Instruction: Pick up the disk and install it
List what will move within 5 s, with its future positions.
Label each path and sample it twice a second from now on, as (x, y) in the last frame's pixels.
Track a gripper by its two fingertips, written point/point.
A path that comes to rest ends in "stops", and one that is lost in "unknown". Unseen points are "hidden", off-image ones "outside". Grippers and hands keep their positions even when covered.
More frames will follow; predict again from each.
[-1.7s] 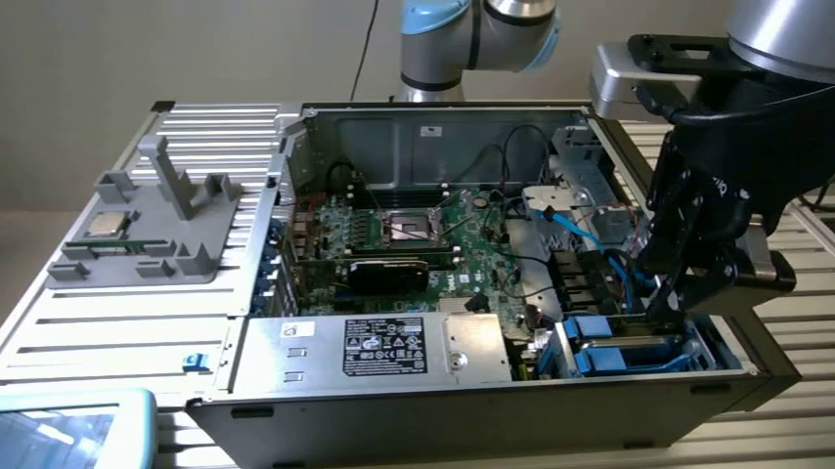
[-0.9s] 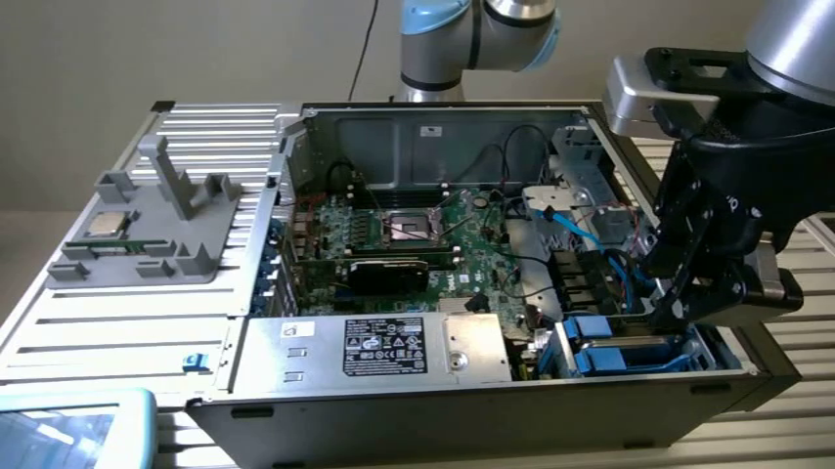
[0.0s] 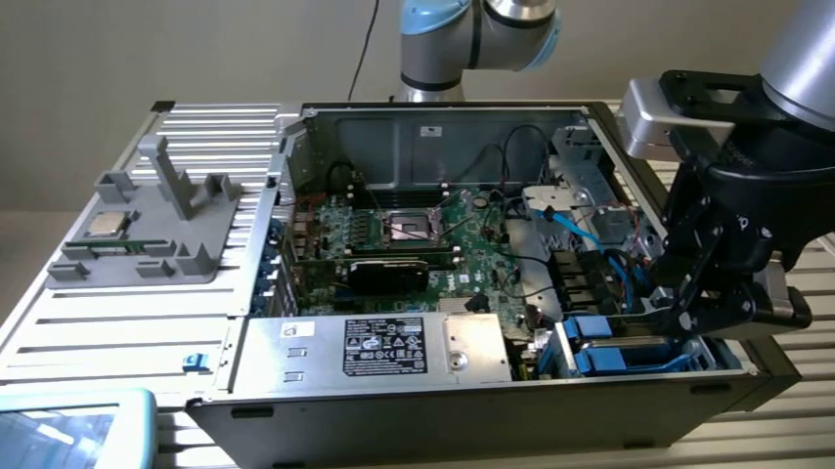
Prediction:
gripper: (664, 283)/(676, 328) (669, 292)/(679, 326) (671, 293)/(681, 327) (666, 294)/(677, 328) (662, 294)/(673, 328) (660, 297)/(672, 332) (661, 298)/(672, 333) (659, 300)/(670, 334) stops

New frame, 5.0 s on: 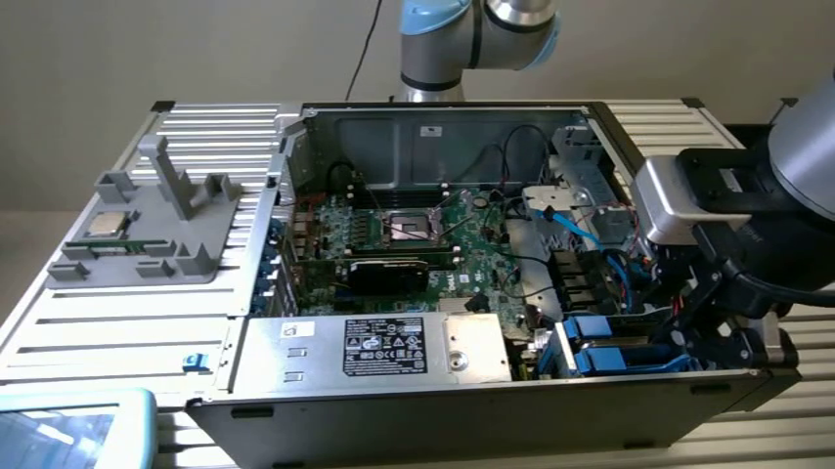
gripper: (653, 300)/(666, 334) (651, 297)/(663, 332) (652, 298)/(663, 333) (650, 300)/(661, 334) (649, 299)/(660, 334) (648, 299)/(660, 333) (650, 305)/(658, 327) (653, 312)/(655, 320) (653, 312)/(655, 320) (653, 312)/(655, 320) (658, 306)/(661, 314)

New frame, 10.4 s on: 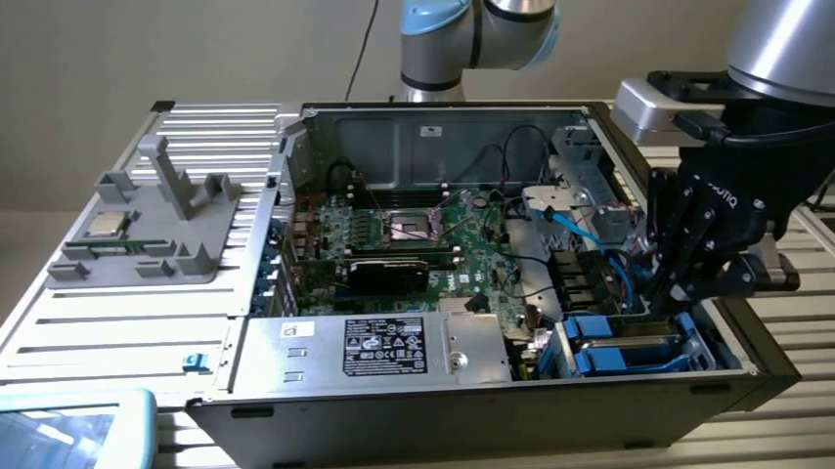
gripper: (660, 299)/(664, 306) (650, 301)/(654, 307) (642, 301)/(646, 307) (648, 301)/(652, 307) (643, 298)/(647, 304) stops

